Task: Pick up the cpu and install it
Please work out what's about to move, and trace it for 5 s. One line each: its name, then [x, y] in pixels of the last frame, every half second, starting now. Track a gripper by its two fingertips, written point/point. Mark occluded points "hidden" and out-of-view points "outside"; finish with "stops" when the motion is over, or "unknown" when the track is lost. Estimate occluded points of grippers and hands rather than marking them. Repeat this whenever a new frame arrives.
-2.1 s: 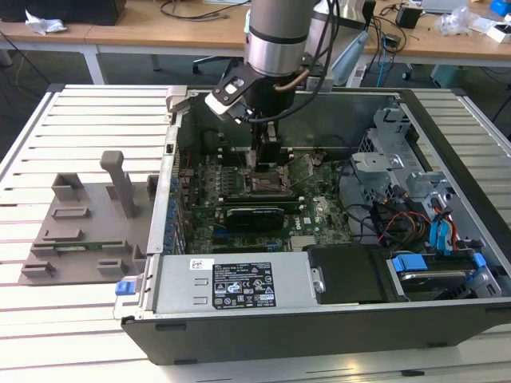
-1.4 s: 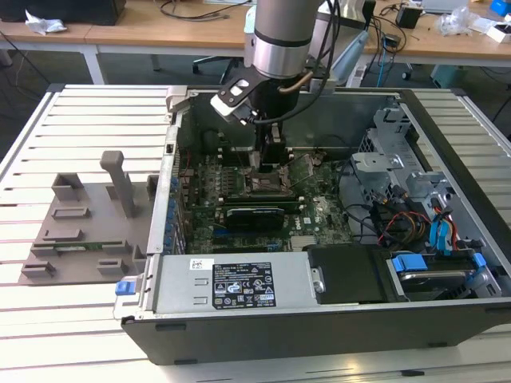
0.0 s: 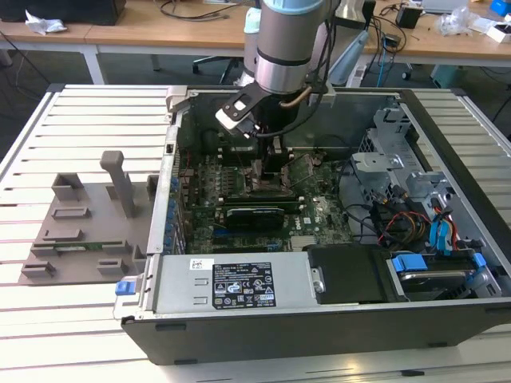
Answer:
square silver CPU: [266, 168] [266, 173] [266, 176] stops
gripper: [266, 179]/[262, 163] [265, 184]/[262, 167] [264, 188]/[262, 171] [264, 190]/[262, 173] stops

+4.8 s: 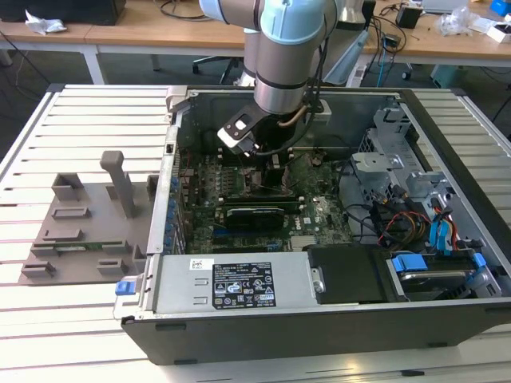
gripper: [265, 192]/[262, 173] [265, 191]/[262, 172] [265, 190]/[261, 170] [265, 187]/[262, 167] [265, 184]/[262, 170] [263, 178]/[263, 178] [263, 180]/[263, 180] [263, 182]/[263, 181] [266, 180]/[266, 180] [267, 173]/[267, 173] [268, 166]/[268, 165]

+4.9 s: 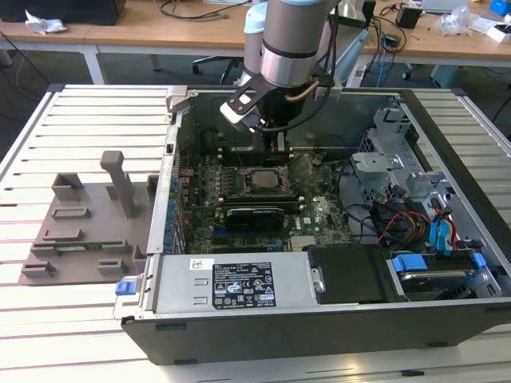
gripper: [268, 167]/[267, 167] [269, 159]/[268, 158] [269, 153]/[269, 153] [269, 153]/[269, 153] [269, 153]/[269, 153] [269, 153]/[269, 153] [281, 153]/[281, 153] [292, 153]/[292, 152] [297, 153]/[297, 152] [302, 153]/[302, 152] [308, 153]/[308, 152]

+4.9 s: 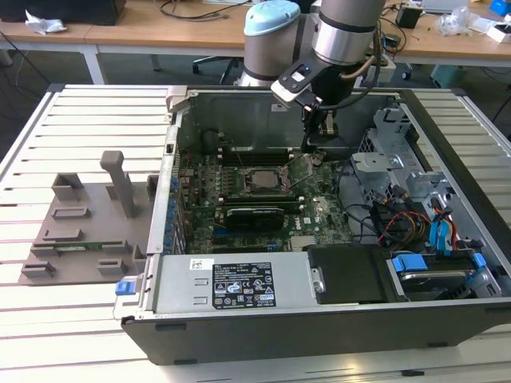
hinged metal CPU socket cover: [299, 170] [299, 170] [299, 170] [299, 170] [296, 169] [292, 169] [289, 168] [286, 168] stops
gripper: [306, 153]/[306, 152] [316, 153]/[316, 152] [320, 155]/[320, 155] [321, 160]/[321, 160] [320, 163]/[320, 163] [315, 165]/[315, 165] [308, 165]/[307, 165] [300, 165]/[300, 165] [295, 165]/[295, 165] stops

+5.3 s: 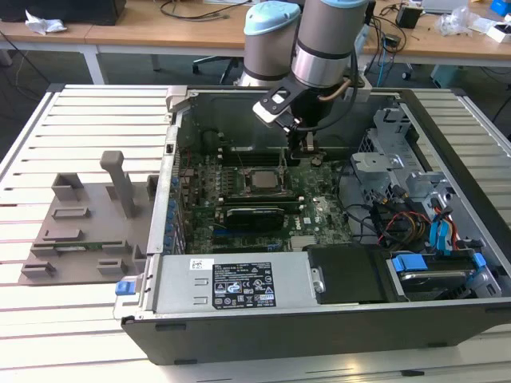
hinged metal CPU socket cover: [282, 168] [266, 176] stops
gripper: [292, 166]/[292, 165] [287, 166]/[287, 165] [280, 166]/[280, 166] [269, 171]/[269, 170] [257, 175]/[257, 174] [256, 179]/[256, 179] [255, 179]/[255, 179] [253, 180]/[253, 180] [253, 181]/[253, 180] [258, 180]/[258, 180] [263, 177]/[263, 177]

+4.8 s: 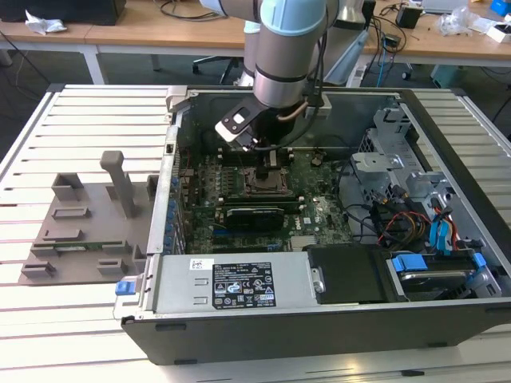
gripper: [261, 178]/[261, 178] [263, 175]/[263, 174] [264, 167]/[264, 167] [265, 159]/[265, 159] stops

